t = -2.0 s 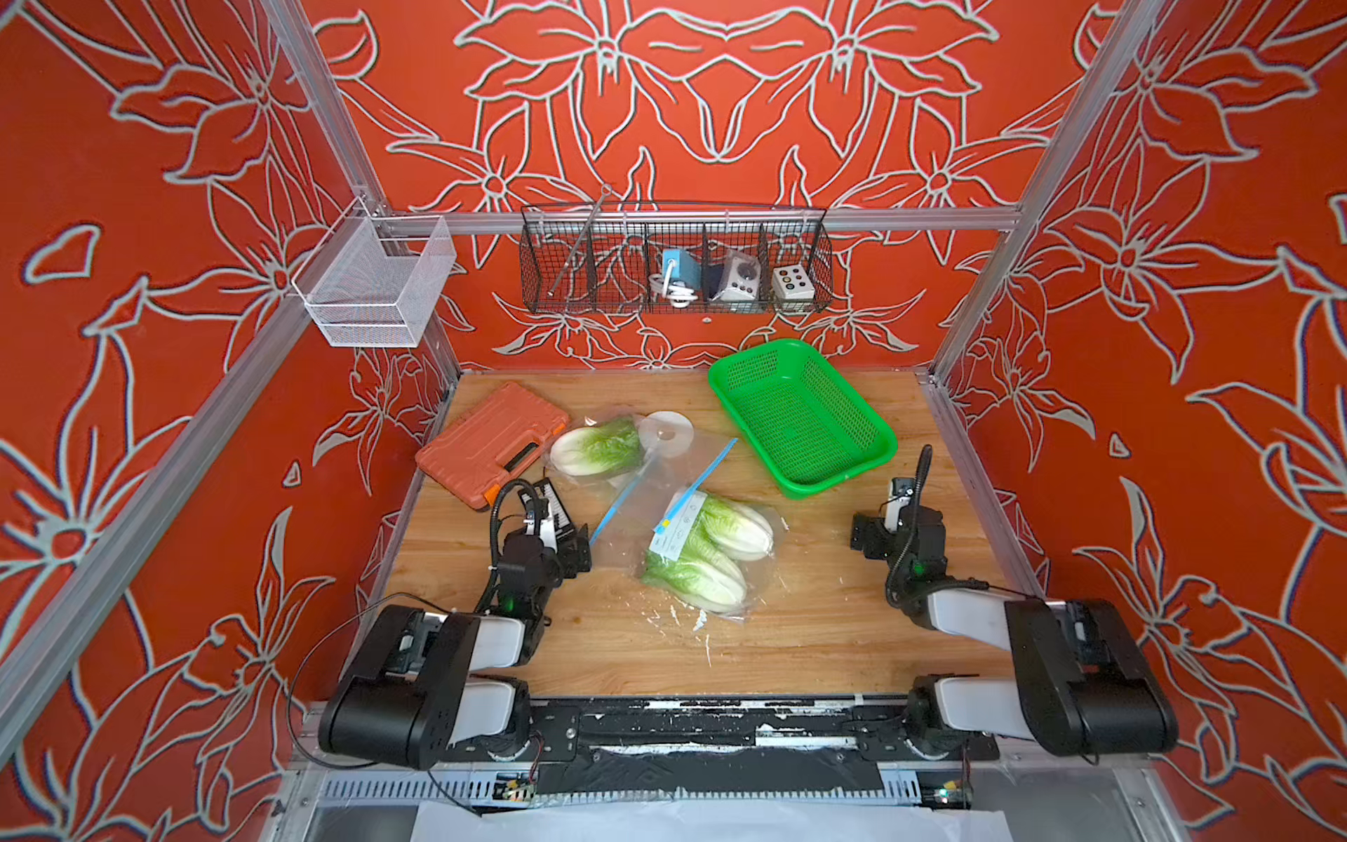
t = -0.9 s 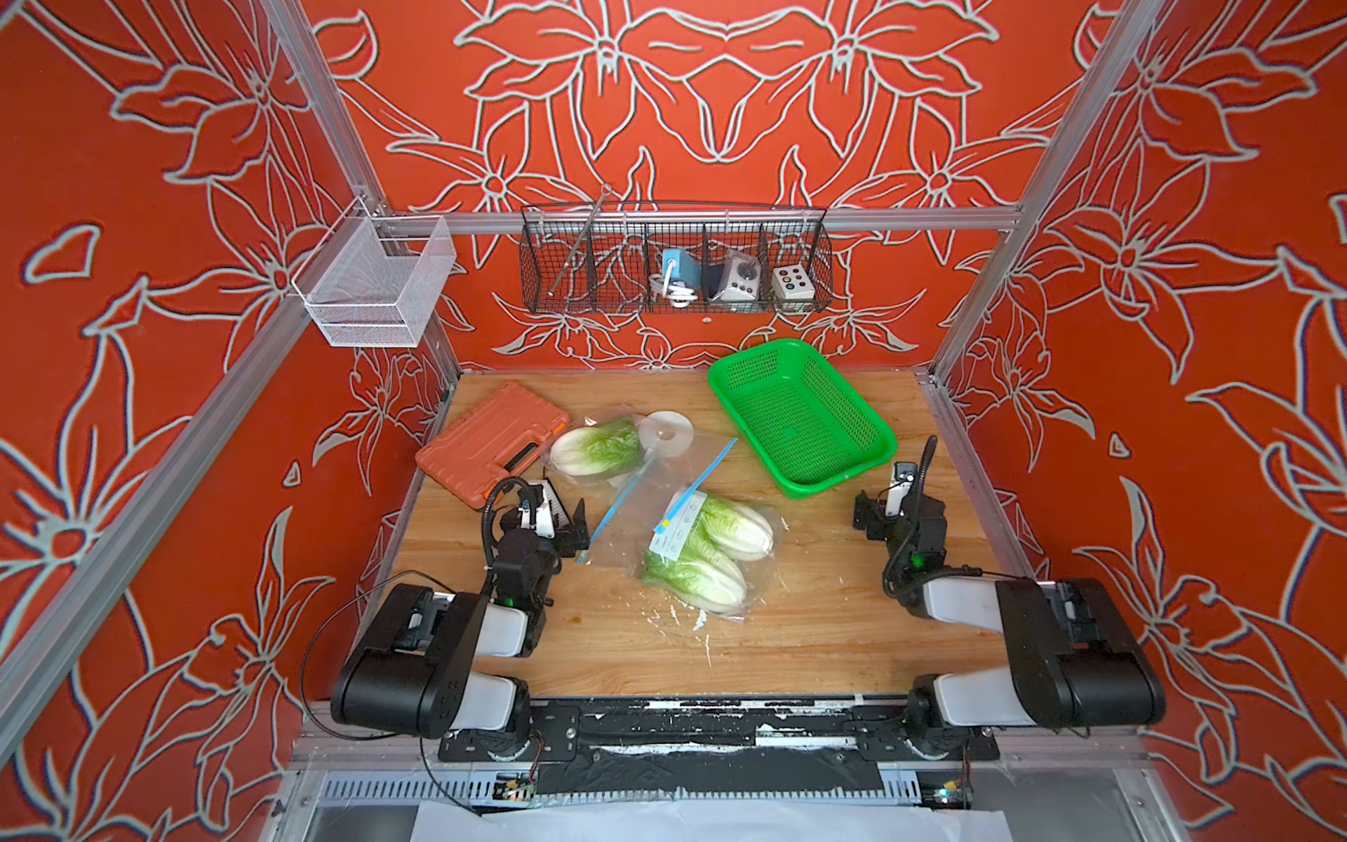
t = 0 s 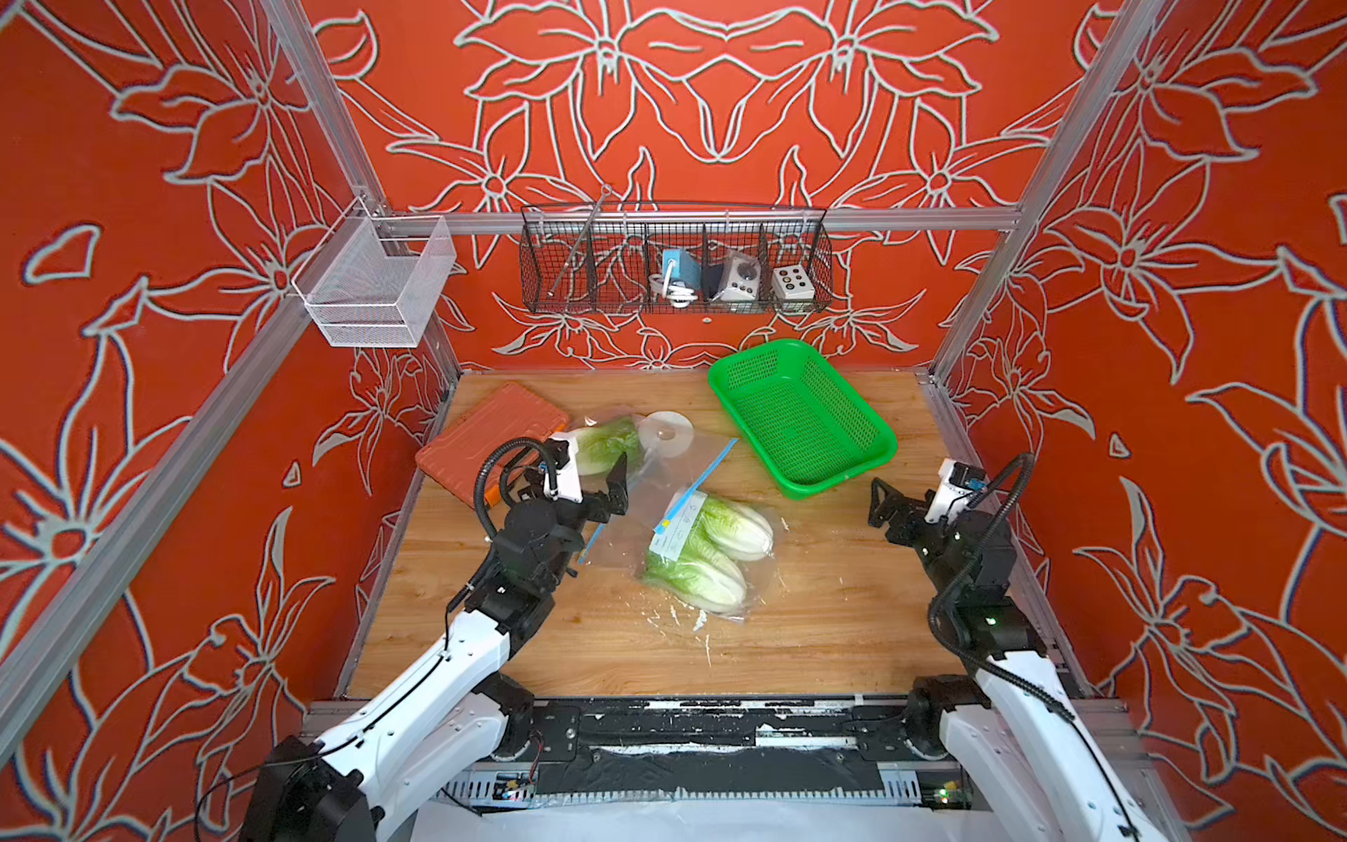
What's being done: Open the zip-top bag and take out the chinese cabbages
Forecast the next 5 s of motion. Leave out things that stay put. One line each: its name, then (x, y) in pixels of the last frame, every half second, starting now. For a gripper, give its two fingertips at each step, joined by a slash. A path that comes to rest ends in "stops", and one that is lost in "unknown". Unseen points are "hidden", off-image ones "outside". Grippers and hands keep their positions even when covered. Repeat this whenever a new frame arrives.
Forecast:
zip-top bag with two cabbages: (695, 535) (695, 535) (695, 535) (695, 535) (696, 535) (697, 532) (697, 528) (689, 516) (670, 491) (655, 467) (660, 455)
white tape roll: (665, 434) (665, 434) (665, 434) (665, 434) (665, 434) (665, 434) (665, 434) (664, 432) (662, 430) (660, 422) (654, 404)
robot's left gripper: (568, 446)/(624, 454) (569, 448)/(626, 469) (584, 467)/(634, 503) (612, 495)/(640, 544) (617, 499)/(640, 548) (633, 476)/(651, 511) (648, 470)/(653, 478) (644, 456)/(644, 457) (617, 387)/(618, 387) (573, 359)/(574, 360) (598, 393)/(599, 394)
robot's right gripper: (875, 481)/(923, 492) (785, 499)/(820, 494) (724, 504)/(757, 492) (687, 473)/(711, 477) (681, 452)/(681, 452) (681, 431)/(681, 431) (683, 434)/(684, 435) (720, 481)/(744, 473) (723, 585)/(755, 553) (668, 509)/(701, 486) (684, 489)/(718, 462)

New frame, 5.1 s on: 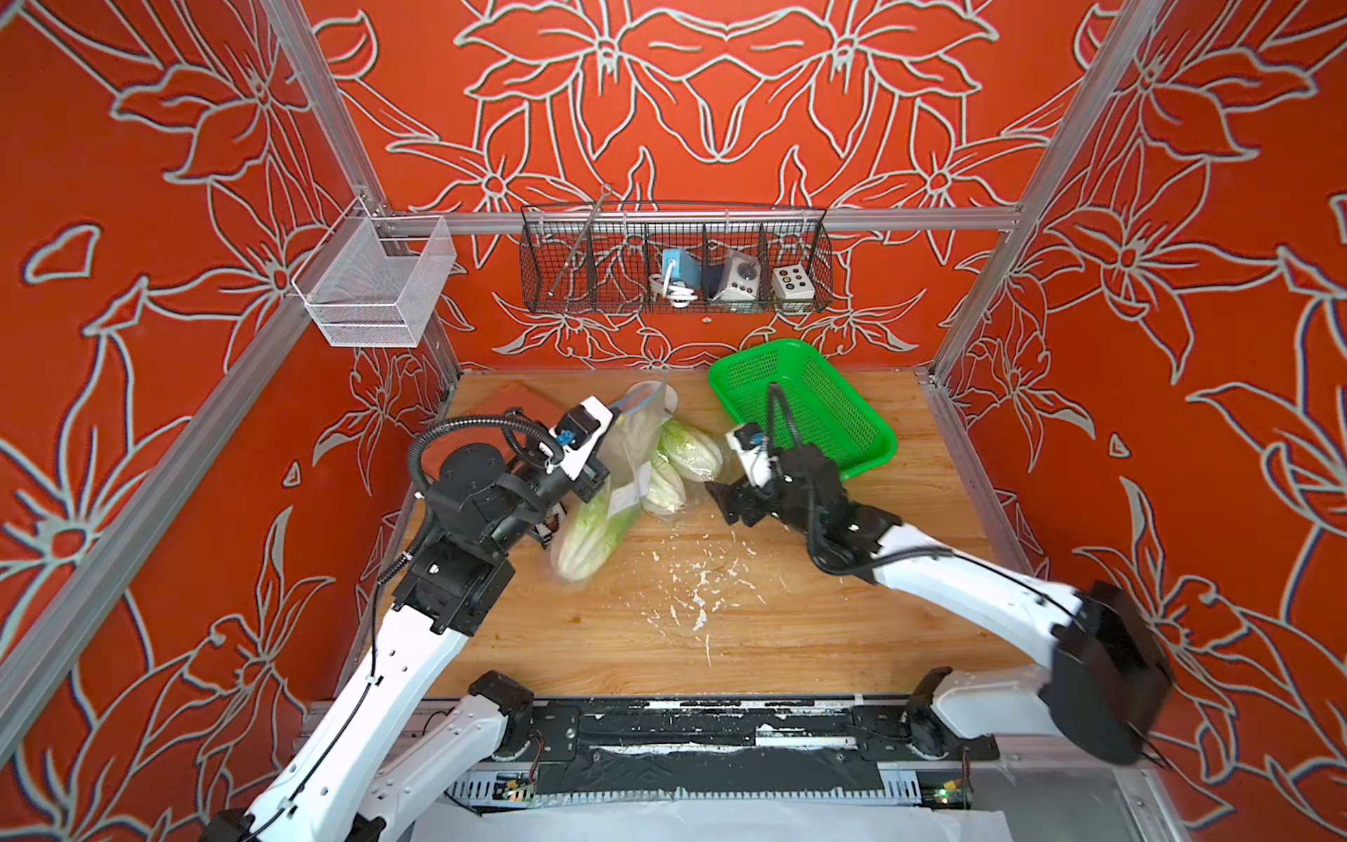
zip-top bag with one cabbage: (598, 497) (652, 528) (686, 568) stops
robot's left gripper: (620, 412)/(621, 413) (649, 457)/(660, 476) (631, 454)/(664, 499) (628, 471)/(660, 520) (626, 477)/(658, 527) (635, 491)/(662, 545) (654, 525)/(669, 570) (640, 547)/(651, 576) (641, 545)/(652, 568) (642, 553)/(643, 554) (644, 552)/(645, 552)
robot's right gripper: (708, 483)/(745, 456) (763, 464)/(804, 439) (770, 524)/(806, 529) (736, 534)/(766, 538) (729, 530)/(730, 530) (721, 506)/(750, 500) (715, 514)/(747, 515) (708, 523)/(736, 524) (728, 506)/(759, 502) (749, 523)/(781, 522) (730, 543)/(757, 546)

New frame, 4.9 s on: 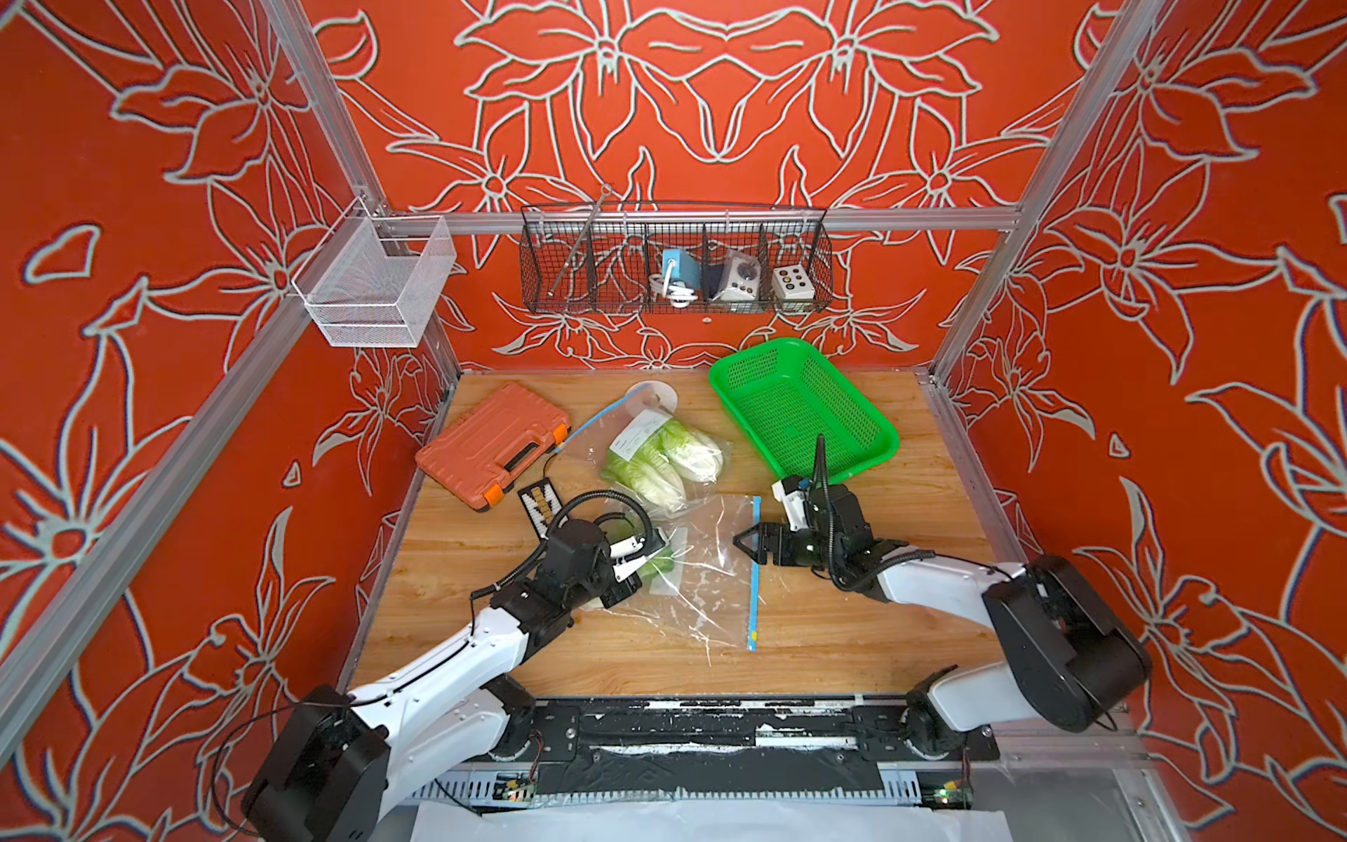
zip-top bag with one cabbage: (680, 568) (680, 568) (705, 543) (728, 518) (750, 488) (769, 450) (755, 456) (748, 459) (749, 462) (747, 463) (733, 473)
robot's left gripper: (644, 551)/(644, 552) (645, 552)/(645, 553) (635, 507)/(662, 550) (661, 528)/(685, 582) (703, 536)/(727, 595) (690, 519)/(724, 580) (694, 504)/(733, 555) (662, 490)/(707, 532) (686, 471)/(718, 505) (710, 482)/(711, 482) (696, 487)/(696, 488)
robot's right gripper: (735, 540)/(763, 543) (729, 538)/(736, 540) (750, 503)/(750, 503) (776, 456)/(776, 457) (765, 432)/(765, 432) (768, 394)/(768, 394) (758, 392)/(758, 392) (758, 396)/(758, 397) (757, 399)/(757, 399) (756, 408)/(756, 408) (751, 415)/(761, 430)

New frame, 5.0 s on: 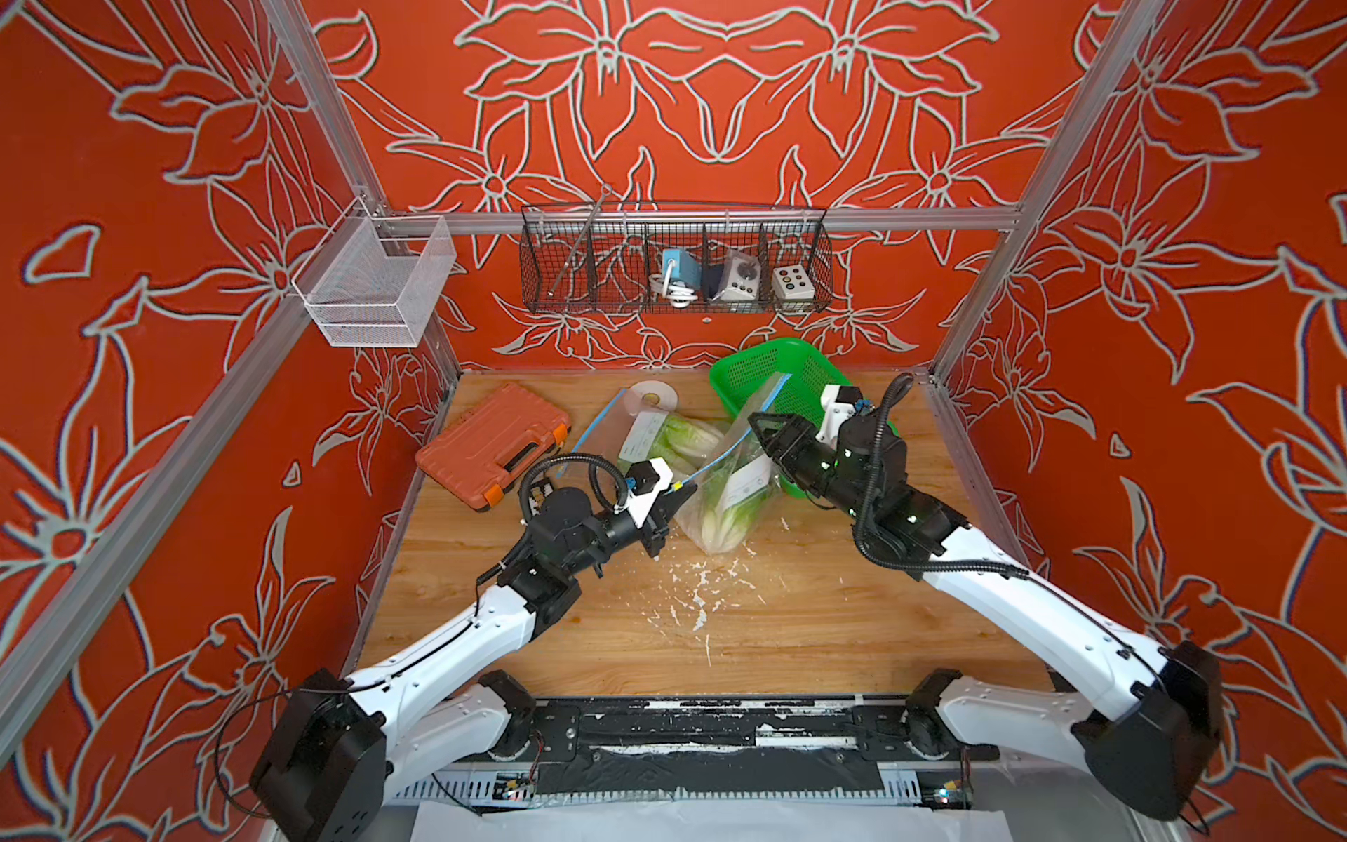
robot's left gripper: (697, 488)/(697, 489) (701, 481)/(701, 482) (702, 487)/(703, 487) (703, 488)/(703, 489) (681, 459)/(706, 502) (642, 438)/(685, 481) (642, 440)/(684, 480) (651, 439)/(690, 476) (729, 452)/(766, 496) (755, 454)/(792, 483) (778, 442)/(804, 456)
robot's right gripper: (751, 417)/(763, 432) (758, 441)/(794, 415) (722, 480)/(722, 430) (714, 465)/(714, 463) (714, 445)/(714, 444) (719, 386)/(719, 386) (731, 387)/(732, 387) (740, 392)/(740, 392) (754, 398)/(754, 398) stops

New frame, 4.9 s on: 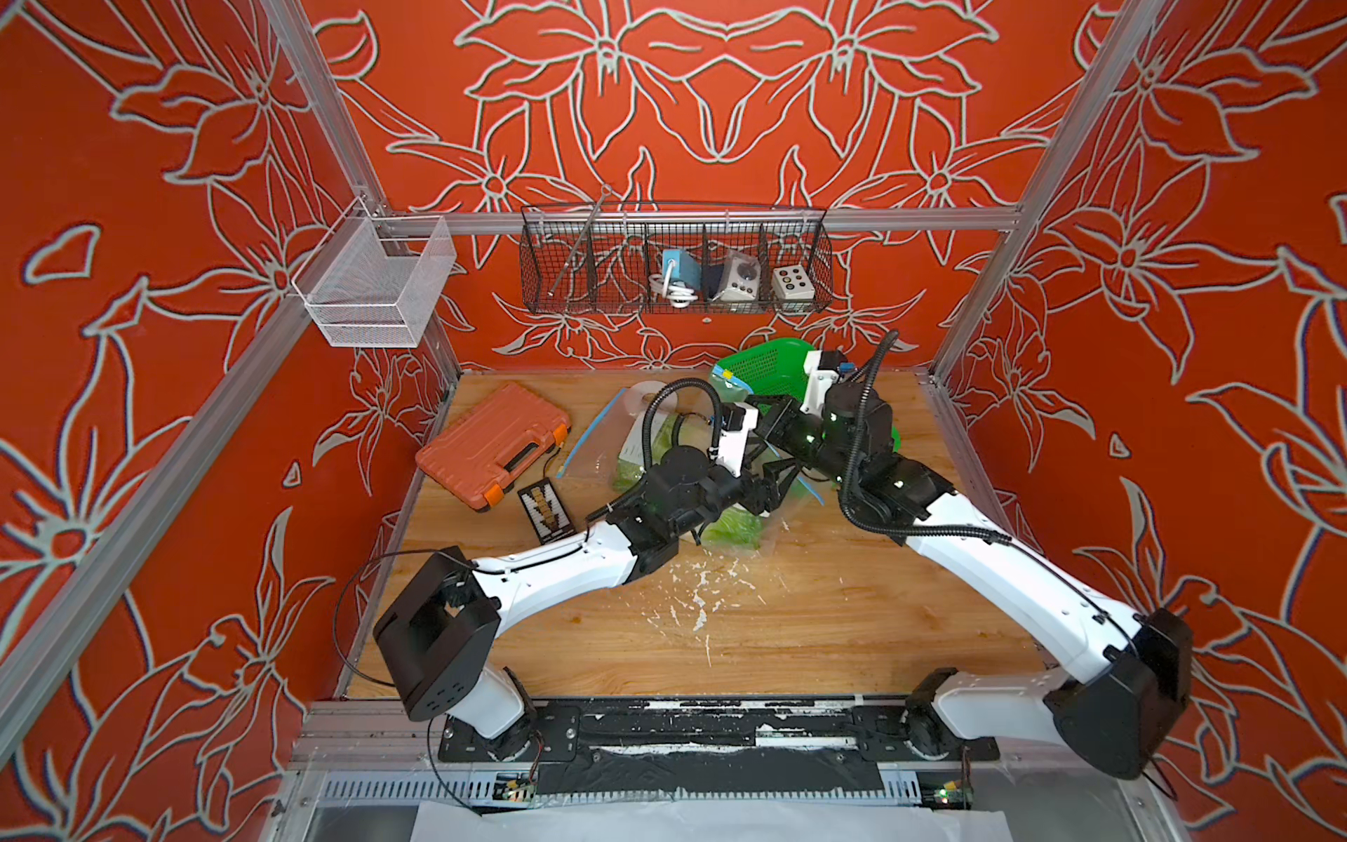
zip-top bag with one cabbage: (751, 461) (753, 464) (750, 477) (749, 490) (753, 506) stops
robot's left gripper: (772, 442)/(803, 460) (780, 446)/(805, 459) (699, 474)/(739, 507) (695, 445)/(720, 481) (729, 469)/(729, 471) (729, 480)/(729, 481) (729, 479)/(729, 480) (729, 479)/(729, 480) (728, 479)/(728, 481) (718, 474)/(718, 475) (720, 471)/(722, 475)
robot's right gripper: (748, 398)/(749, 399) (754, 402)/(754, 402) (757, 412)/(757, 411) (750, 439)/(750, 439) (748, 459)/(748, 459) (737, 460)/(743, 443) (705, 462)/(707, 451) (707, 456)/(708, 453) (708, 454)/(709, 451) stops

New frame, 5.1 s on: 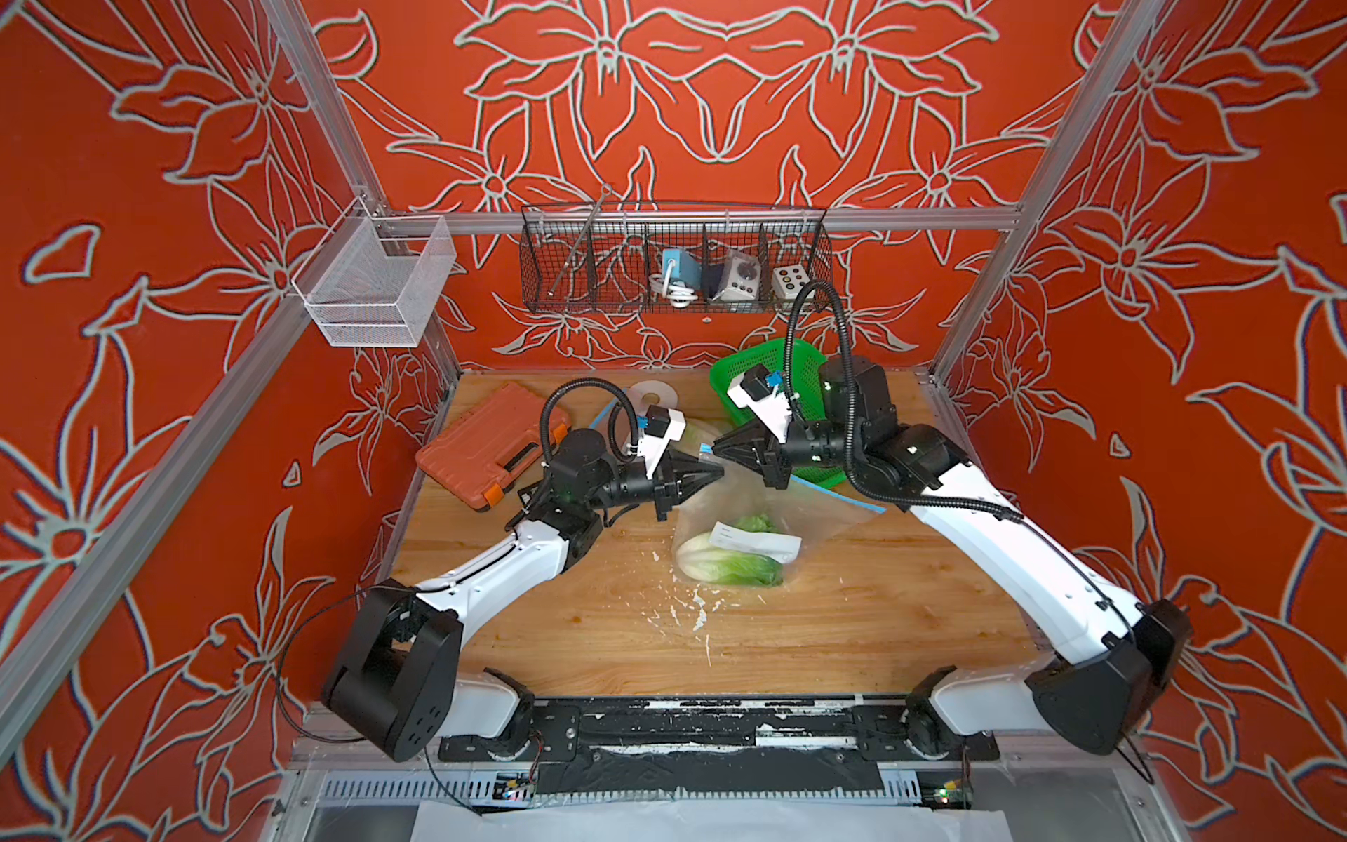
zip-top bag with one cabbage: (756, 516) (747, 514) (747, 514) (754, 519) (754, 521) (746, 507) (742, 498) (752, 522) (762, 543) stops
robot's left gripper: (723, 472)/(723, 473) (720, 463)/(720, 464) (723, 472)/(723, 473) (737, 494)/(737, 495) (746, 507)/(746, 508) (713, 481)/(732, 535) (648, 448)/(680, 489) (664, 403)/(693, 461) (725, 430)/(726, 499) (750, 481)/(746, 507) (742, 488)/(742, 489)
robot's right gripper: (715, 449)/(716, 446) (767, 446)/(790, 435) (761, 447)/(781, 461) (755, 430)/(777, 444) (777, 464)/(777, 465) (767, 451)/(767, 451) (720, 445)/(721, 444) (756, 479)/(757, 478) (757, 499)/(757, 499) (762, 503)/(762, 503) (764, 501)/(770, 473)

